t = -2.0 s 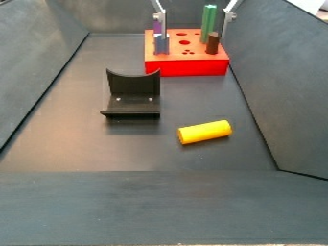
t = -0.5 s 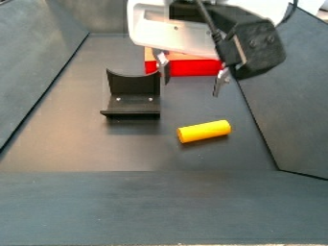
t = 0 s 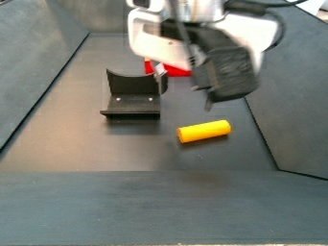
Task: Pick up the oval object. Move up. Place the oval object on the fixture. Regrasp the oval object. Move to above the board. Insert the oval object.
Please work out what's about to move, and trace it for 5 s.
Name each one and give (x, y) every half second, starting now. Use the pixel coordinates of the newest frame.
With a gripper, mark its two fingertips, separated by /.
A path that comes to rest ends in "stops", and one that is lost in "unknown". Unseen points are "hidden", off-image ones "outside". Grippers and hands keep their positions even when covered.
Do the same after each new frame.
gripper: (166, 92)/(206, 106) (163, 98)/(199, 116) (168, 112)/(201, 133) (178, 117)/(208, 140) (181, 124)/(207, 149) (183, 127)/(208, 154) (191, 134)/(202, 146) (191, 134)/(202, 145) (193, 133)/(204, 145) (192, 119)/(205, 132) (193, 105)/(206, 118)

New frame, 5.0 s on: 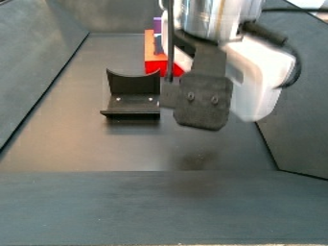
yellow oval peg: hidden (213, 86) (220, 59) (192, 31) (158, 13) (140, 13) (132, 18) (131, 20) (133, 35) (134, 62) (134, 74)
gripper: (193, 105)/(206, 118) (196, 87)/(210, 100) (201, 60)/(217, 72) (173, 31)/(190, 39) (146, 17)/(165, 23) (127, 17)/(148, 19) (119, 31)/(141, 32) (120, 32)/(142, 31) (122, 40)/(143, 39) (126, 72)/(144, 71) (125, 95)/(142, 95)

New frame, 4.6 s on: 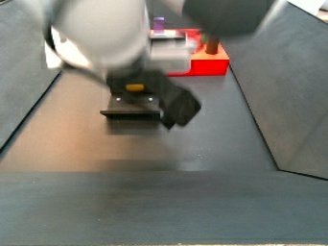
yellow oval peg: (135, 68) (134, 75) (134, 82) (133, 89) stops
gripper: (126, 75)/(143, 75) (125, 98)/(141, 98) (112, 93)/(149, 92) (107, 69)/(148, 68) (104, 46)/(147, 44) (107, 8)/(150, 5) (108, 10)/(150, 5) (107, 12)/(150, 6) (107, 10)/(151, 6) (106, 7)/(153, 5) (107, 11)/(153, 8)

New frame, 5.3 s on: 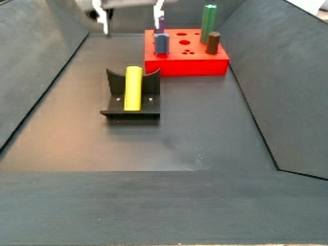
yellow oval peg: (133, 89) (133, 89) (133, 89) (133, 88) (131, 75) (125, 46) (122, 15) hidden hidden hidden hidden
gripper: (112, 35)/(155, 31) (116, 64)/(155, 61) (117, 83)/(153, 80) (116, 83)/(153, 81) (122, 69)/(140, 68) (117, 38)/(135, 38) (112, 3)/(133, 3) outside outside outside outside

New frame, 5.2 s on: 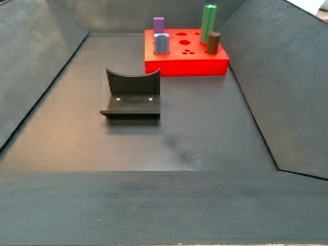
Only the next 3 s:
yellow oval peg: hidden hidden (176, 1) (180, 7) (181, 14) (182, 21) (183, 28)
gripper: outside outside outside (174, 2)/(186, 2) (174, 9)/(186, 8) (175, 14)/(187, 13) (178, 24)/(189, 24)

